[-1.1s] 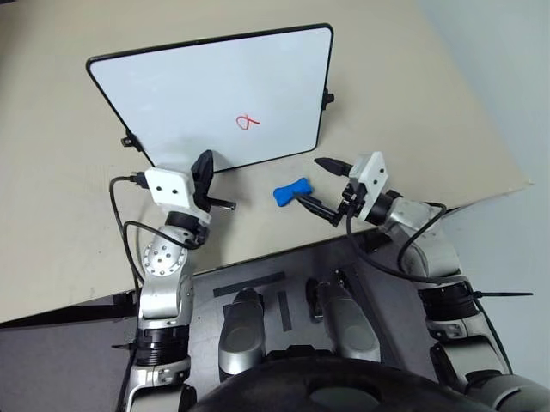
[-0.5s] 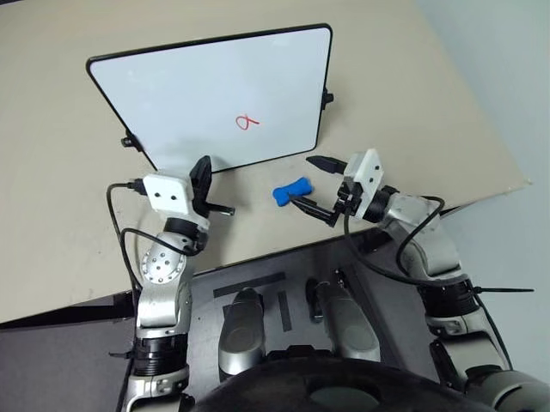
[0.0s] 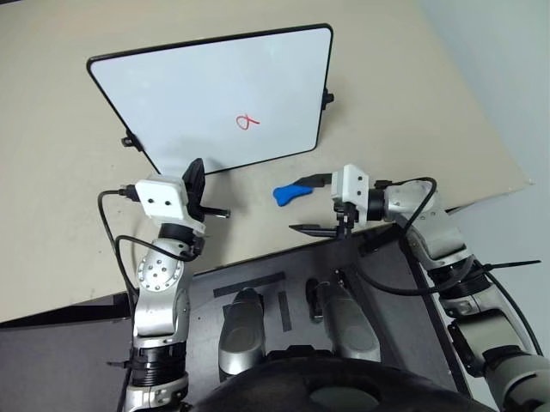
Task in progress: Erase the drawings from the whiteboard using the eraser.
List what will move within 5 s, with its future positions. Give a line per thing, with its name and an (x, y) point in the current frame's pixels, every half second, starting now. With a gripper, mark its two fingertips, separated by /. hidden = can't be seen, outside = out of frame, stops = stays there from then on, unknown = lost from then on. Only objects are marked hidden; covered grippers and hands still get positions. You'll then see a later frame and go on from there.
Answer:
blue bone-shaped eraser: (292, 191) (292, 190) (291, 187) (282, 171) (261, 123) (250, 116) (245, 128) (249, 111) (257, 136) (259, 105) (260, 80)
left gripper: (198, 158)/(202, 159) (203, 156)/(207, 157) (204, 153)/(208, 153) (204, 151)/(208, 152) (206, 147)/(210, 148) (206, 146)/(210, 147) (206, 145)/(211, 145) stops
right gripper: (293, 183)/(289, 227) (288, 185)/(287, 220) (288, 185)/(287, 197) (278, 170)/(277, 176) (259, 125)/(257, 131) (249, 117)/(247, 123) (244, 129)/(242, 136) (246, 112)/(245, 119) (254, 136)/(253, 142) (256, 107)/(254, 113) (257, 83)/(254, 90)

